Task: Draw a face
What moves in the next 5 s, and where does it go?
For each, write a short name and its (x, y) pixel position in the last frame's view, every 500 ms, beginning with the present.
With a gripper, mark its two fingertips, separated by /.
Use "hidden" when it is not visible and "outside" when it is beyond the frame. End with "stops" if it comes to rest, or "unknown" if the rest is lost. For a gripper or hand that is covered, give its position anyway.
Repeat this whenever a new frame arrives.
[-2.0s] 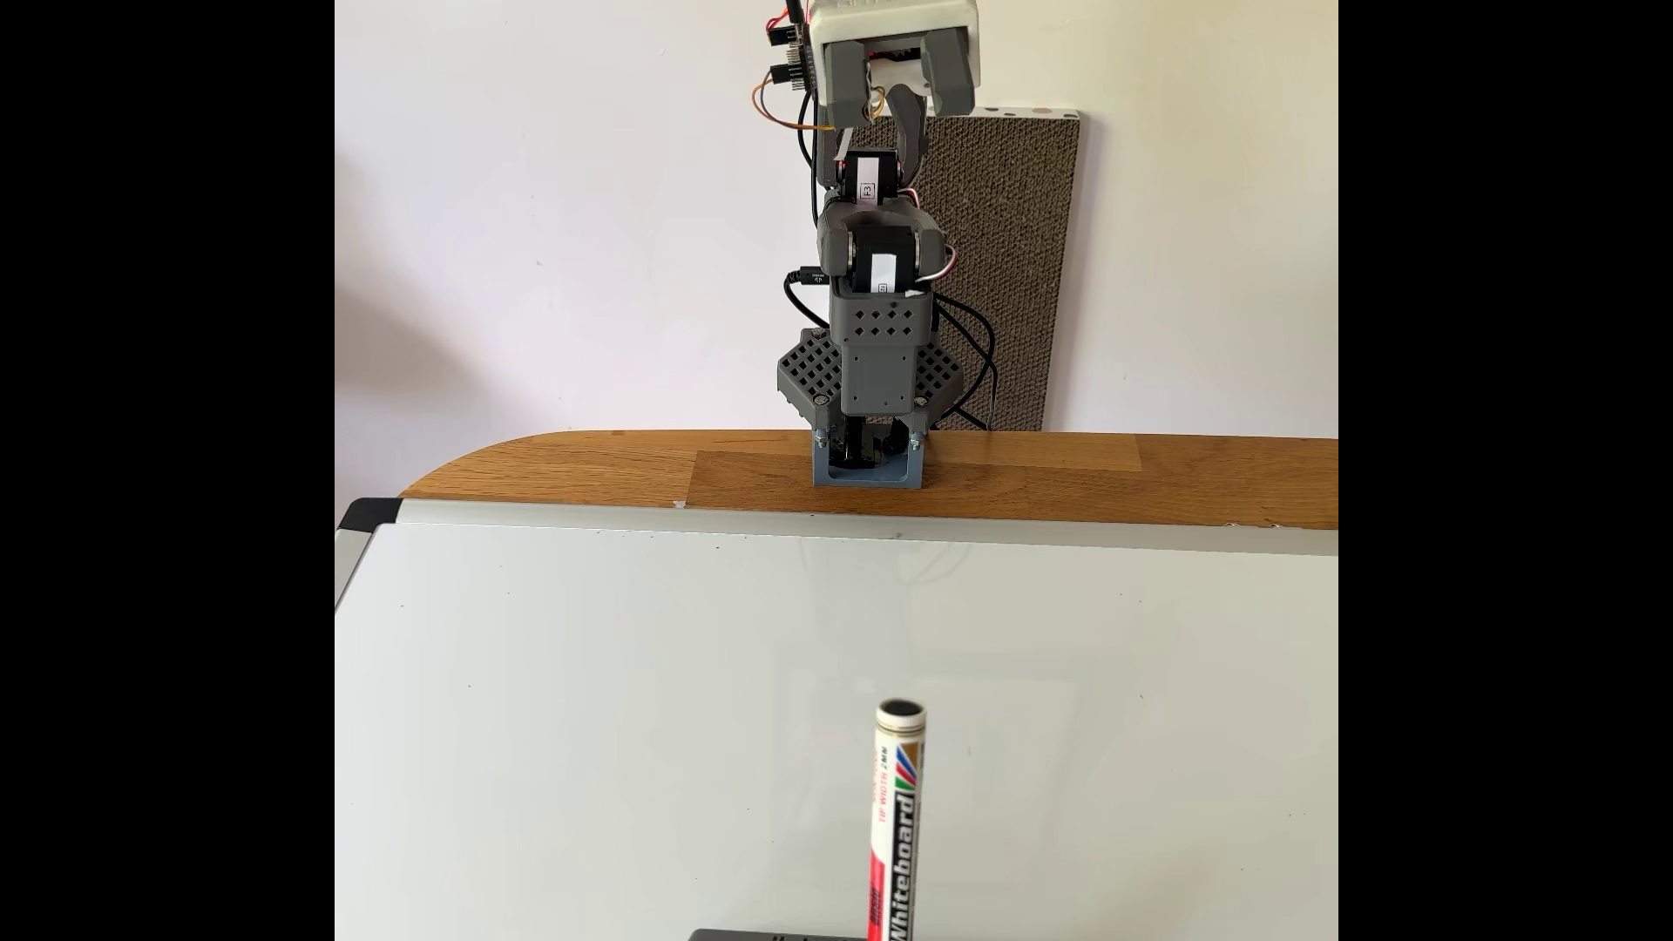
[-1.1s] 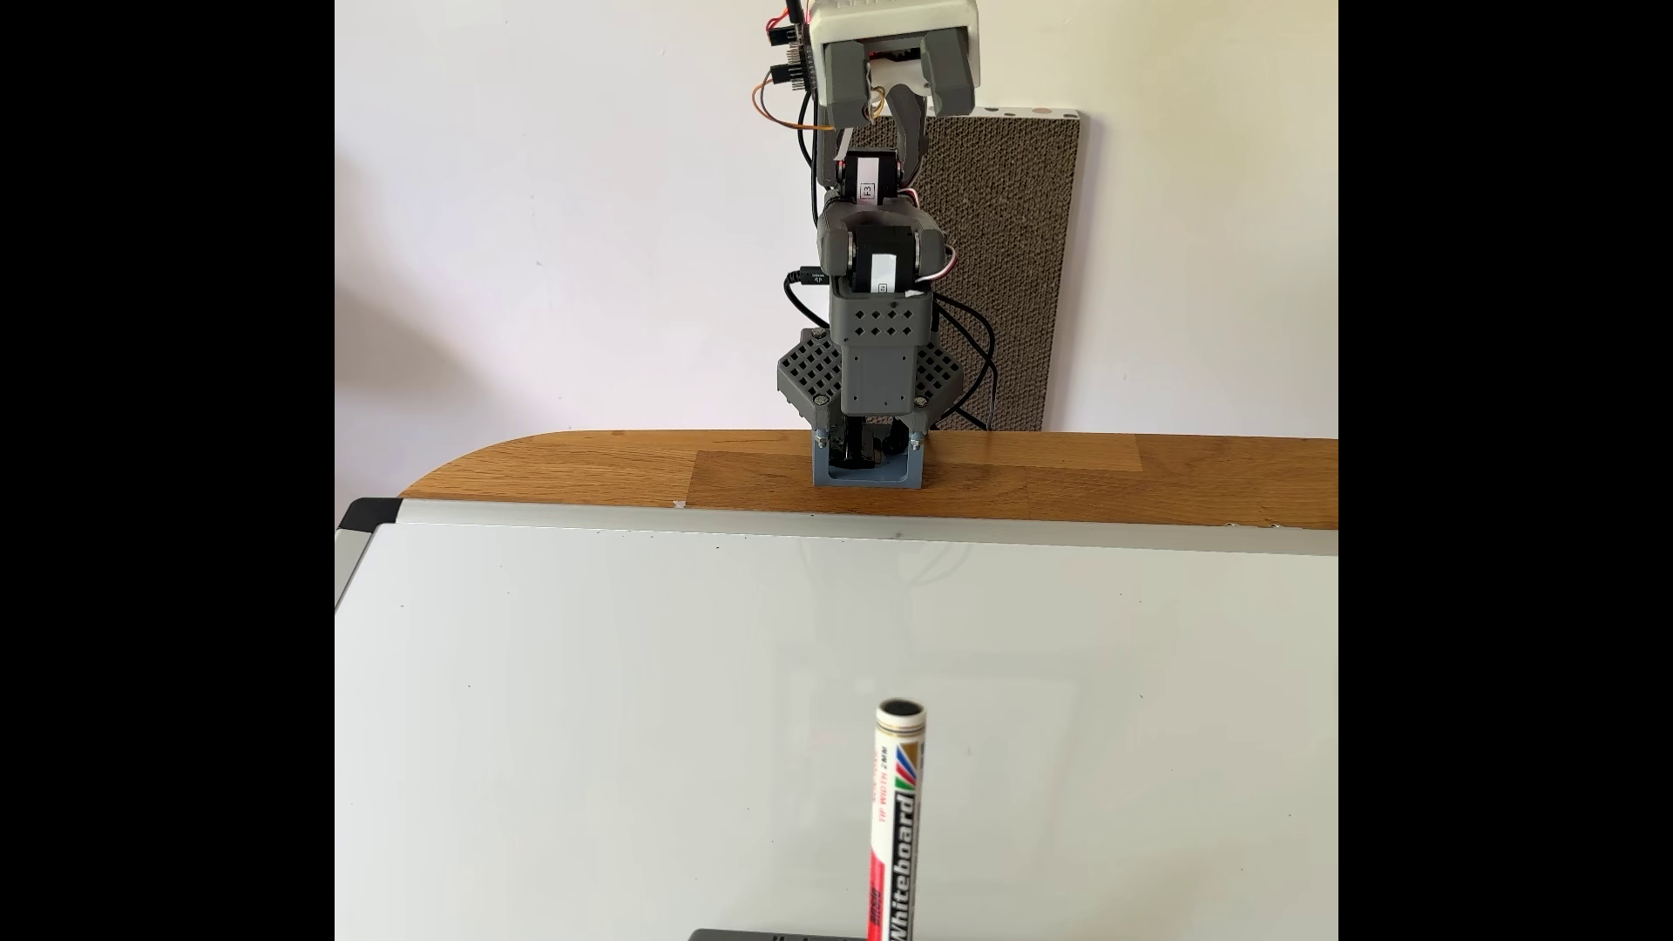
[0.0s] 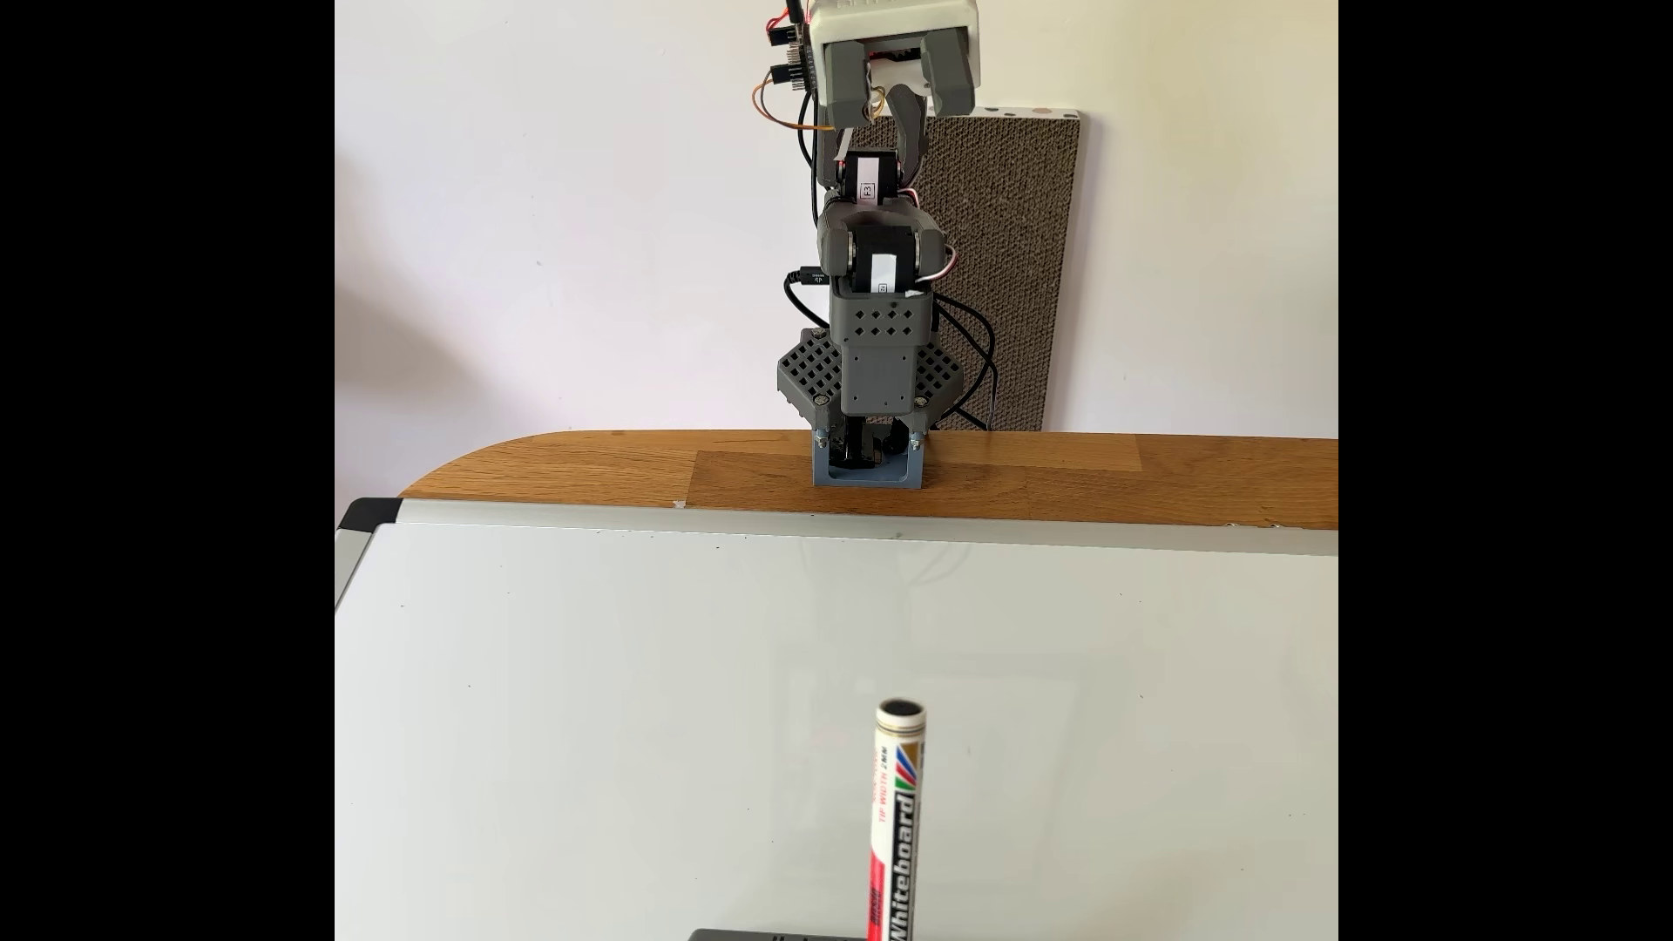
gripper: (902, 112)/outside (903, 112)/outside (905, 76)/outside (938, 32)/outside (994, 282)/(1126, 57) (975, 469)/(1124, 375) (940, 578)/(1074, 606) (903, 630)/(1004, 714) (940, 636)/(1069, 734) (929, 648)/(1047, 771) (916, 667)/(1021, 815)

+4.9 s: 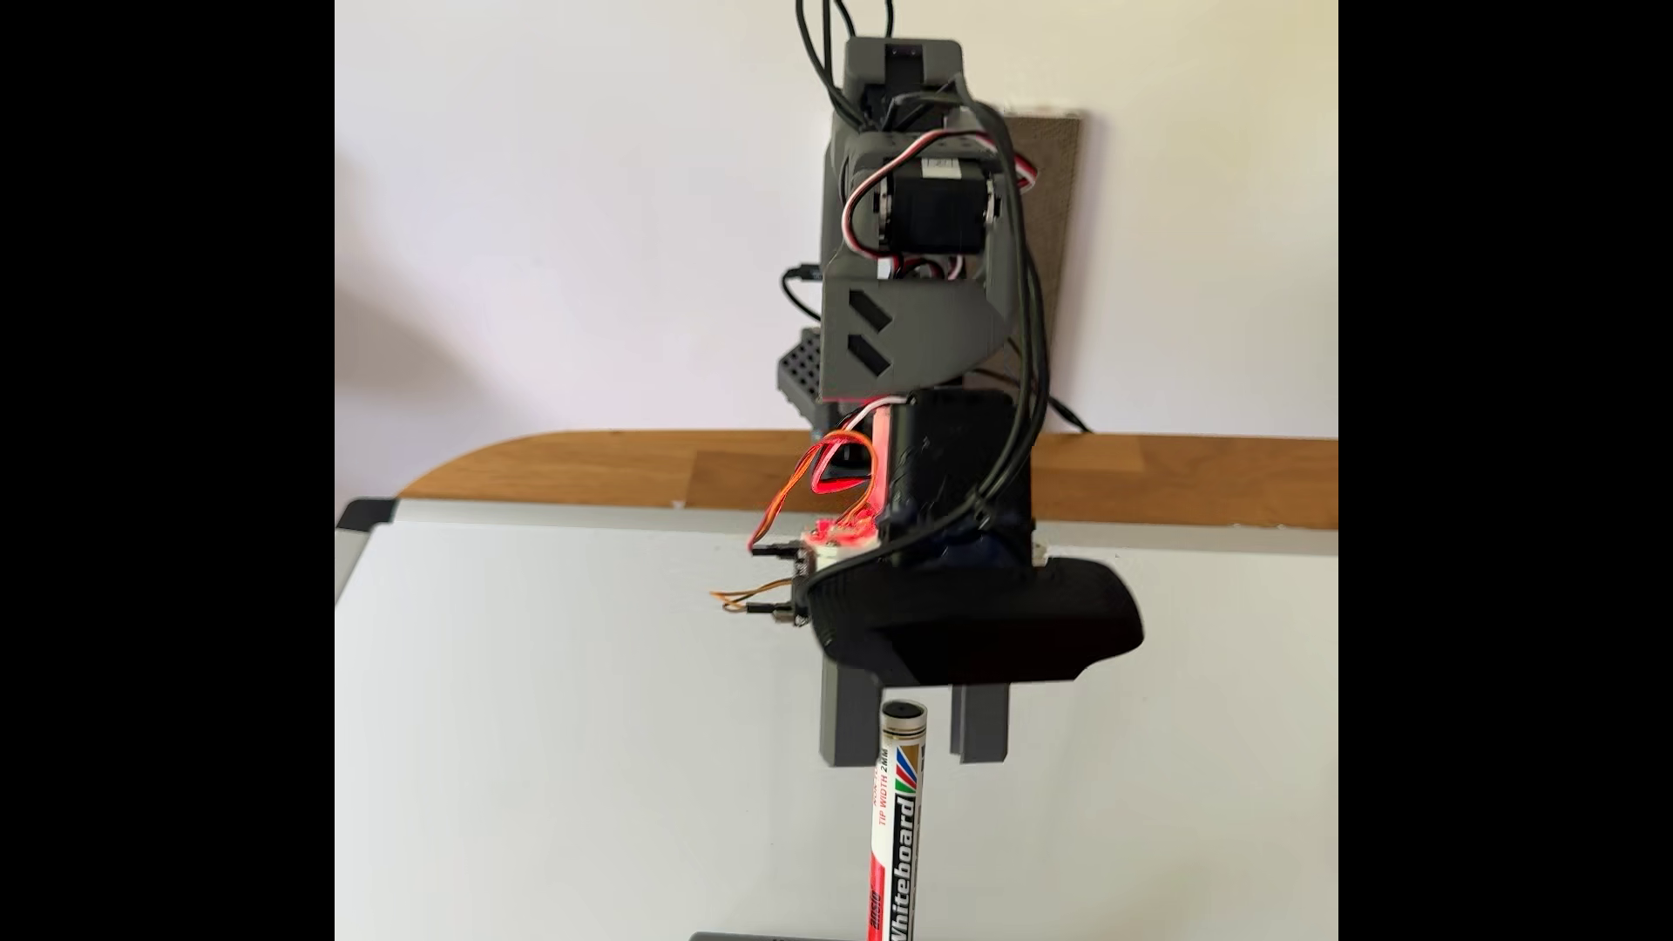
gripper: (925, 663)/(1038, 804) (909, 667)/(1009, 819) (908, 661)/(1006, 823) (909, 668)/(1005, 842) (909, 668)/(1005, 842) (909, 668)/(1005, 842) (922, 707)/(1001, 848) (923, 738)/(972, 828) (923, 746)/(939, 776) (922, 741)/(923, 742) (922, 741)/(923, 742)

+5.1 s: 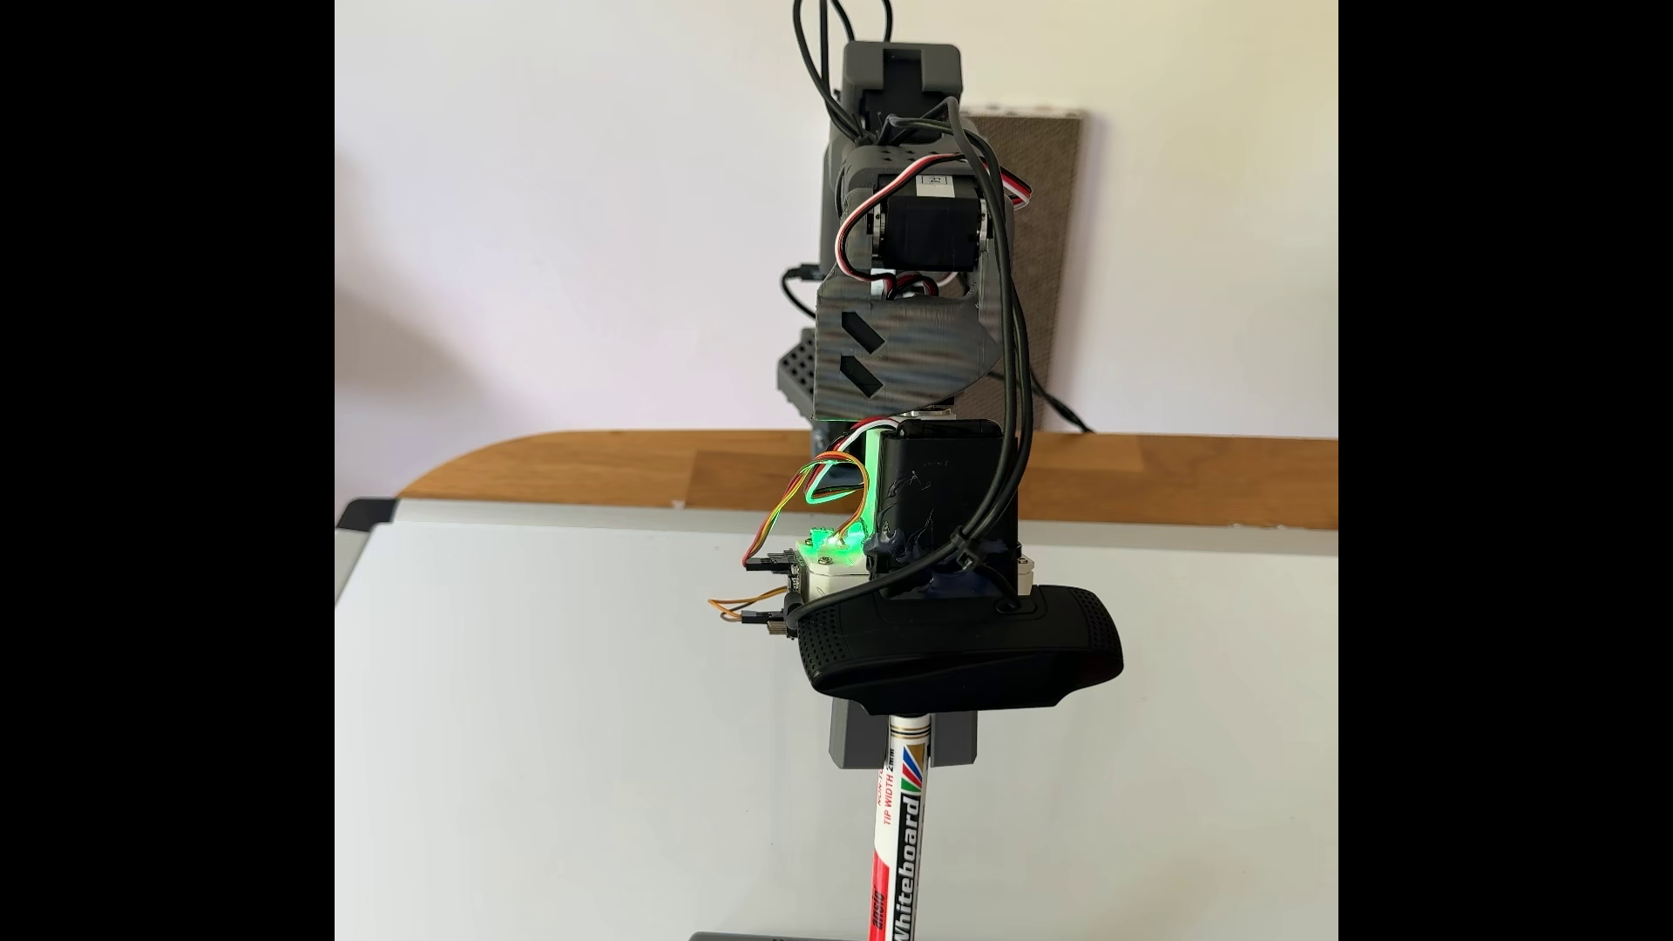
whiteboard marker: (897, 865) (897, 861) (898, 832) (907, 723) (920, 575) (965, 567) (986, 622) (1028, 667) (1061, 707) (1059, 728) (1056, 749)
gripper: (922, 741)/(923, 742) (921, 733)/(921, 735) (921, 706)/(922, 708) (921, 592)/(921, 593) (925, 462)/(925, 462) (963, 454)/(964, 455) (983, 513)/(986, 513) (1039, 557)/(1042, 557) (1050, 587)/(1053, 587) (1048, 617)/(1051, 617) (1053, 624)/(1056, 624)

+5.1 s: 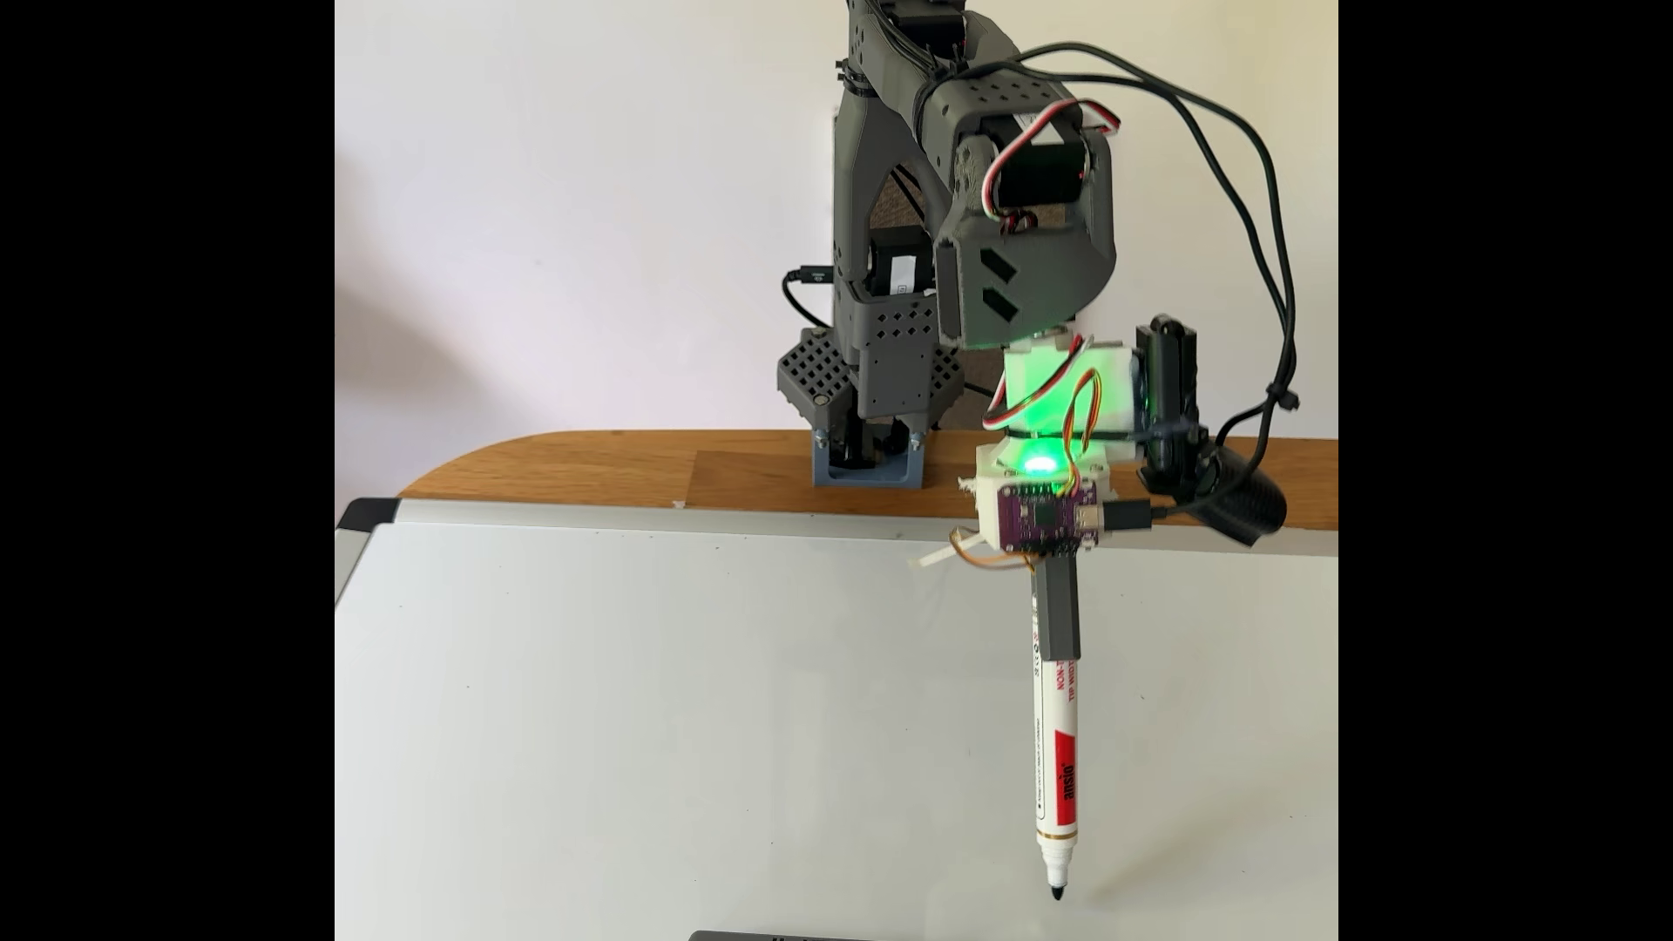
whiteboard marker: (1056, 753) (1046, 730) (1035, 708) (1025, 685) (925, 707) (849, 736) (840, 753) (842, 736) (844, 694) (908, 639) (1043, 574)
gripper: (1052, 630)/(1055, 629) (1050, 636)/(1053, 635) (1030, 610)/(1033, 610) (1020, 573)/(1022, 573) (942, 592)/(945, 592) (847, 620)/(850, 620) (854, 639)/(856, 639) (851, 625)/(854, 625) (853, 572)/(856, 572) (874, 555)/(877, 556) (1051, 448)/(1053, 449)

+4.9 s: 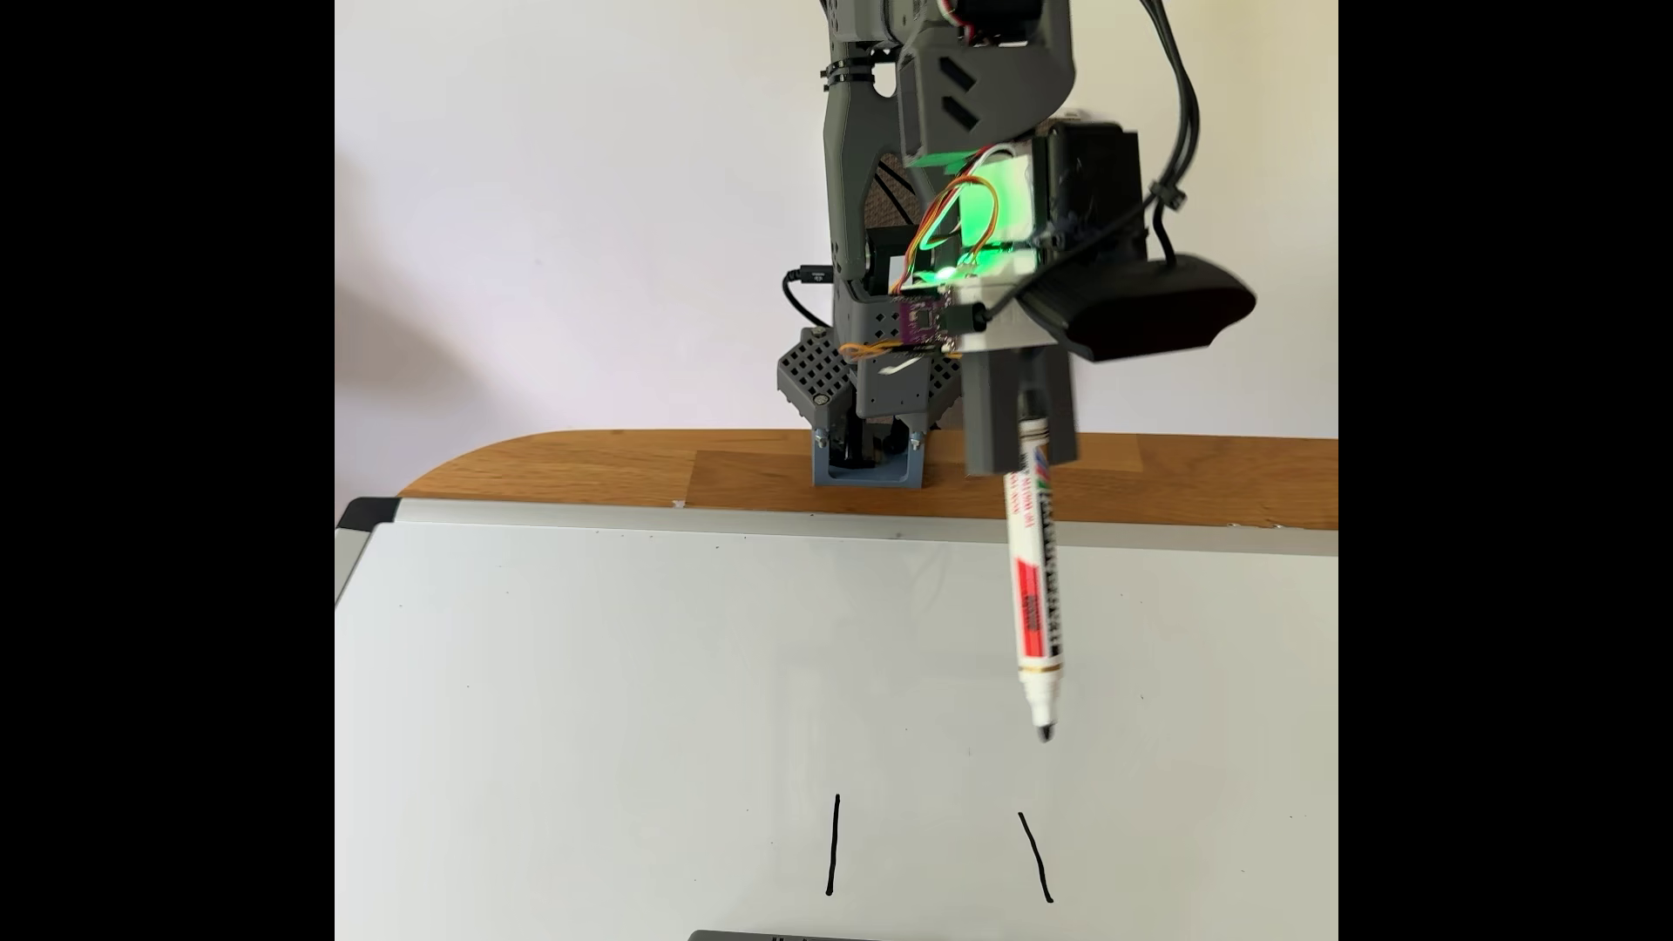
whiteboard marker: (1035, 578) (1073, 561) (1111, 544) (1100, 584) (1100, 603) (1043, 627) (897, 640) (763, 627) (703, 609) (784, 612) (879, 397)
gripper: (1014, 467)/(1017, 467) (1114, 442)/(1116, 443) (1096, 425)/(1098, 425) (1096, 462)/(1097, 462) (1099, 480)/(1101, 481) (1040, 511)/(1041, 511) (912, 526)/(912, 527) (797, 517)/(796, 518) (746, 503)/(744, 504) (813, 502)/(812, 503) (916, 367)/(916, 366)

